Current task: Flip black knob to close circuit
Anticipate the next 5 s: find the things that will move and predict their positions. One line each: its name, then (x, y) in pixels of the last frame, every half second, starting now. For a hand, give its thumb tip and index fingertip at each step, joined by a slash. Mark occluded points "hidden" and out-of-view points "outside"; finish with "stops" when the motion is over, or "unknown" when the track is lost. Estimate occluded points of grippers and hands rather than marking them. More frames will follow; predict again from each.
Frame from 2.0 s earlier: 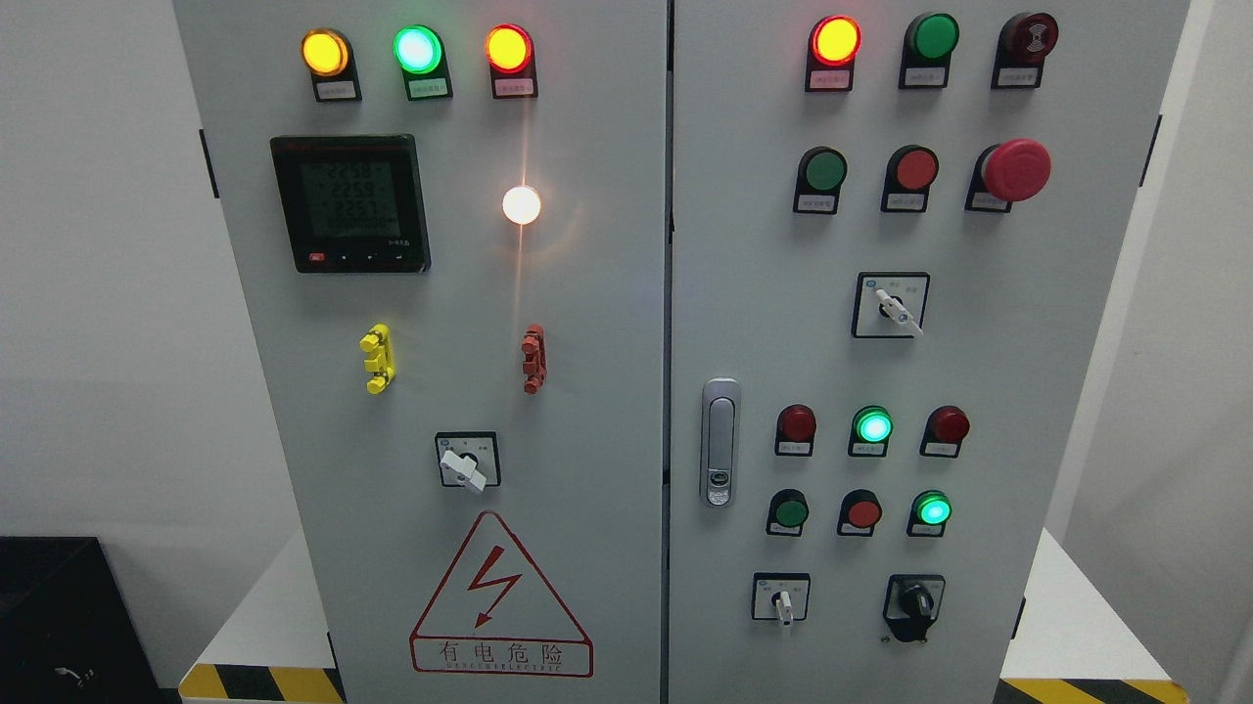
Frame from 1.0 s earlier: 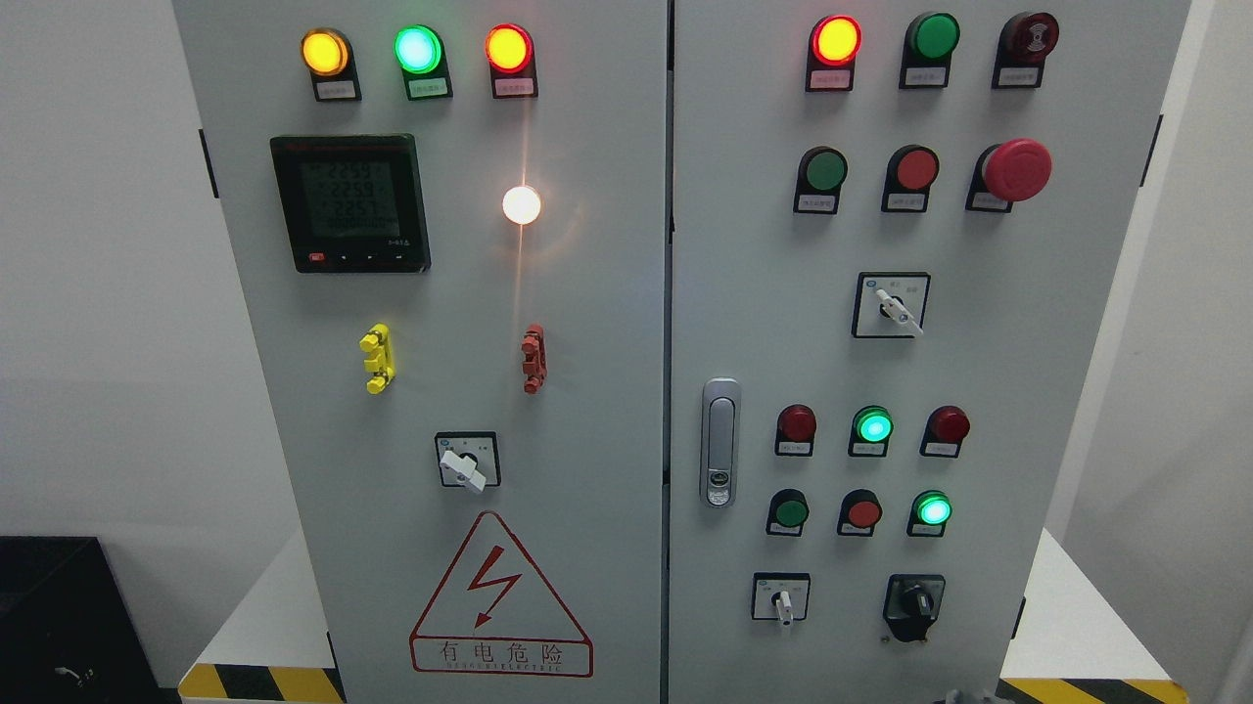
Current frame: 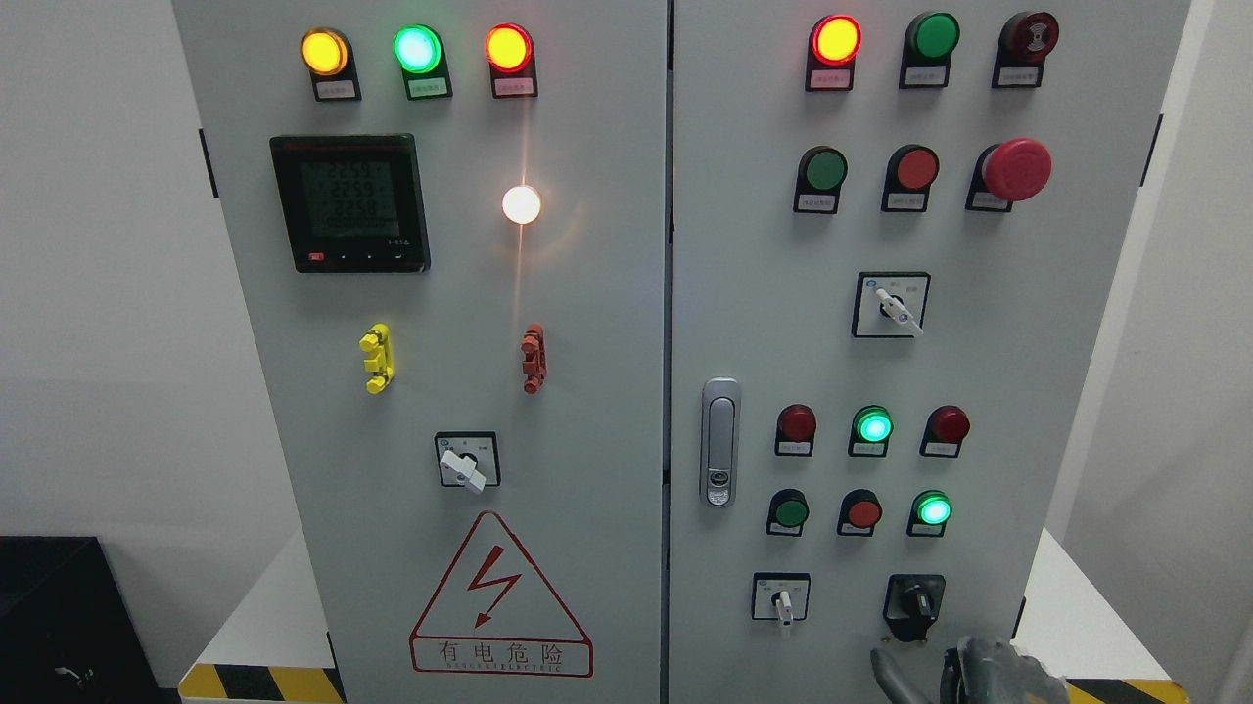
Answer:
grey robot hand: (875, 651)/(950, 669) (884, 635)/(958, 654) (896, 624)/(969, 643) (900, 624)/(978, 642) (908, 625)/(986, 643) stops

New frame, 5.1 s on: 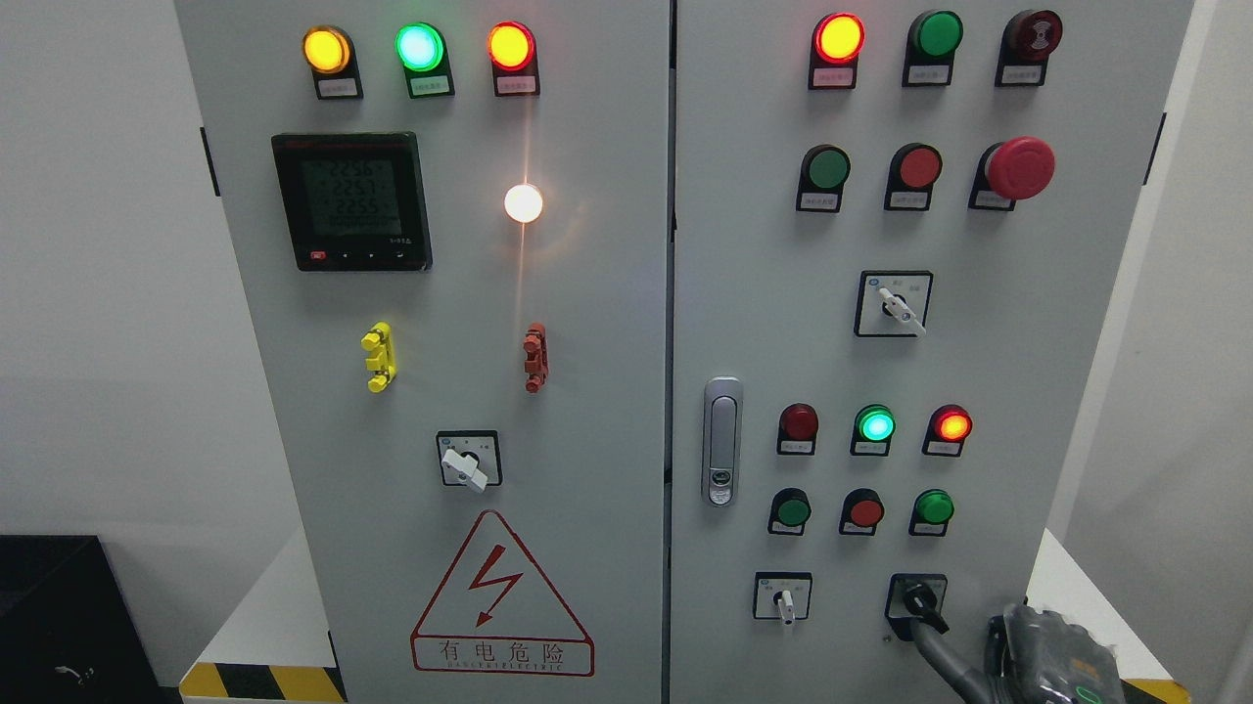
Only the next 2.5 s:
grey robot hand: (916, 626)/(995, 641) (907, 622)/(985, 638) (898, 623)/(976, 640) (887, 631)/(963, 646) (893, 651)/(968, 666) (910, 668)/(956, 684)

